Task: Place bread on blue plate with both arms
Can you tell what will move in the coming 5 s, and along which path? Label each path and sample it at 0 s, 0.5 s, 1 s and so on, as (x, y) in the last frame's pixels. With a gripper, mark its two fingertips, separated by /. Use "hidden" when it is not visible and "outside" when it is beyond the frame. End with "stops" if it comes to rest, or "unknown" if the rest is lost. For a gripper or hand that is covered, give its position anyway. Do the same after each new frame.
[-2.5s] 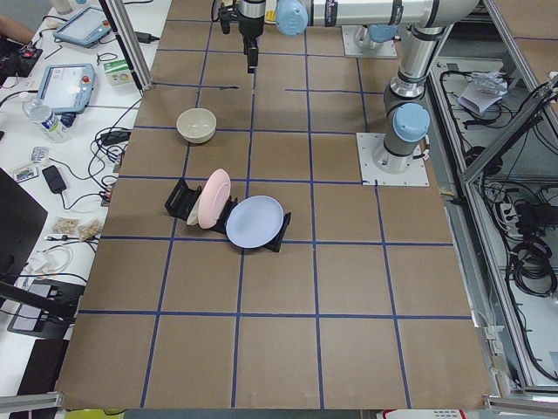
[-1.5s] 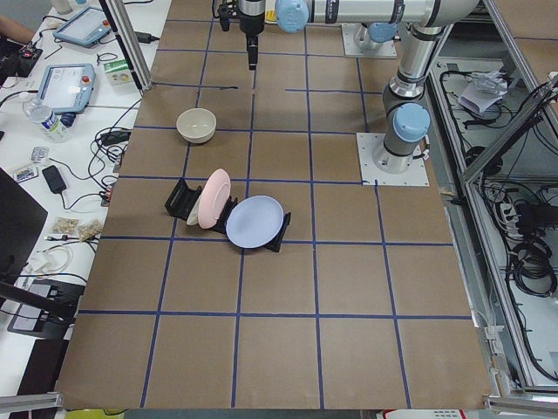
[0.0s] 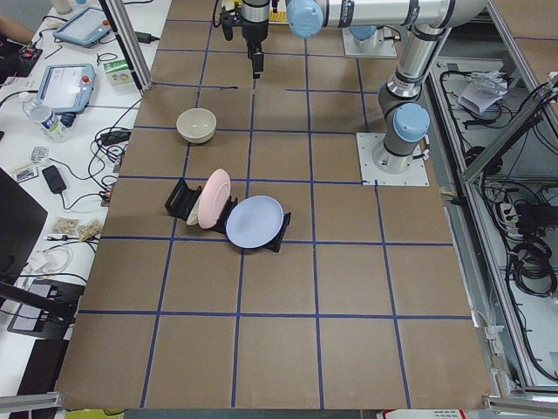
blue plate: (255, 222) (255, 222) (255, 222) (255, 222) (255, 222) (255, 222) (255, 222) (254, 227) (258, 206) (263, 181) (257, 145)
right gripper: (256, 79)/(260, 72) (260, 111)/(266, 105) (270, 156)/(278, 149) (285, 207)/(292, 200) (286, 229)/(293, 222) (282, 240)/(288, 234) (278, 251)/(283, 245) (276, 251)/(279, 247) (281, 225)/(284, 222) (286, 198)/(290, 195) (276, 162)/(279, 159)

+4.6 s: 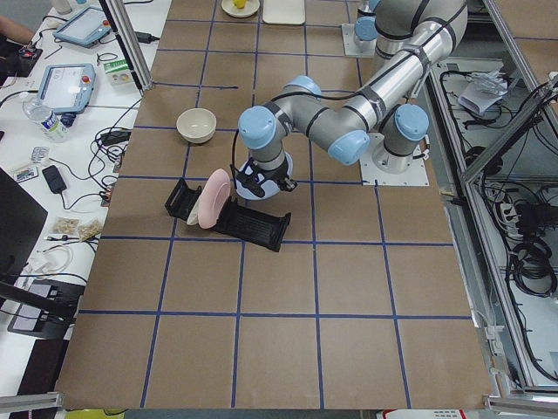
blue plate: (264, 175) (254, 134) (244, 94) (238, 67) (244, 76) (248, 82) stops
yellow ridged bread: hidden hidden hidden hidden hidden (247, 24) (243, 52) (247, 74) (249, 83) stops
right gripper: (288, 190)/(291, 188) (272, 151)/(275, 148) (256, 112)/(258, 109) (245, 86)/(247, 83) (248, 96)/(249, 92) (250, 97)/(251, 92) (250, 82)/(252, 77) (248, 79)/(250, 73) (248, 78)/(251, 72) stops
left gripper: outside outside outside outside outside (245, 27)/(246, 21) (242, 54)/(243, 48) (245, 77)/(246, 71) (241, 72)/(243, 65) (232, 51)/(234, 44) outside

